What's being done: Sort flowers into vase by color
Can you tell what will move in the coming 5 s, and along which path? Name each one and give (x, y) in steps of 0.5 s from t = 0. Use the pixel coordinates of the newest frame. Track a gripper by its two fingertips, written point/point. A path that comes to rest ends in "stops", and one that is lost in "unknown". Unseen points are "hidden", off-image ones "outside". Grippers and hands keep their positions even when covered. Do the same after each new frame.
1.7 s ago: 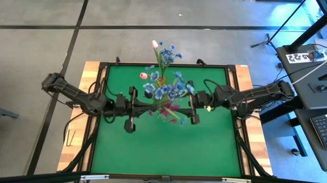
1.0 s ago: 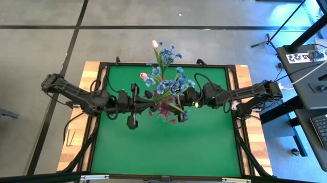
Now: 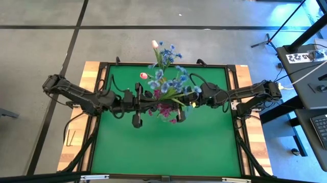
blue flower bunch: (173, 88) (186, 84) (195, 78) (189, 71) (182, 64) (177, 61) (174, 62) (169, 64) (166, 67) (165, 71) (165, 73)
robot's left gripper: (158, 102)/(158, 102) (155, 96)/(155, 101) (145, 89)/(146, 94) (138, 82)/(140, 87) (137, 83)/(139, 87) (136, 83)/(137, 87) (139, 84)/(140, 88) stops
robot's right gripper: (158, 100)/(157, 99) (162, 99)/(162, 98) (177, 85)/(177, 84) (178, 66)/(178, 65) (169, 69)/(169, 68) (169, 69)/(169, 69) (166, 70)/(166, 69) (164, 73)/(164, 72) (163, 76)/(163, 75) (163, 79)/(164, 74) (169, 83)/(171, 75)

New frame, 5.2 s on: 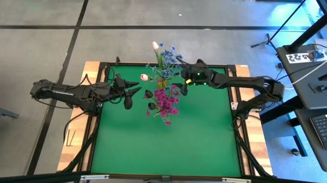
robot's left gripper: (139, 84)/(141, 88) (134, 81)/(135, 85) (128, 83)/(129, 87) (126, 85)/(127, 89) (124, 86)/(125, 90) (127, 91)/(127, 93) (130, 95)/(130, 96) stops
robot's right gripper: (172, 84)/(175, 75) (180, 83)/(183, 74) (189, 84)/(192, 75) (199, 89)/(201, 80) (205, 92)/(207, 83) (205, 96)/(207, 87) (205, 96)/(207, 89) (206, 94)/(206, 93) (205, 94)/(205, 94) (205, 94)/(205, 94) (205, 91)/(206, 91)

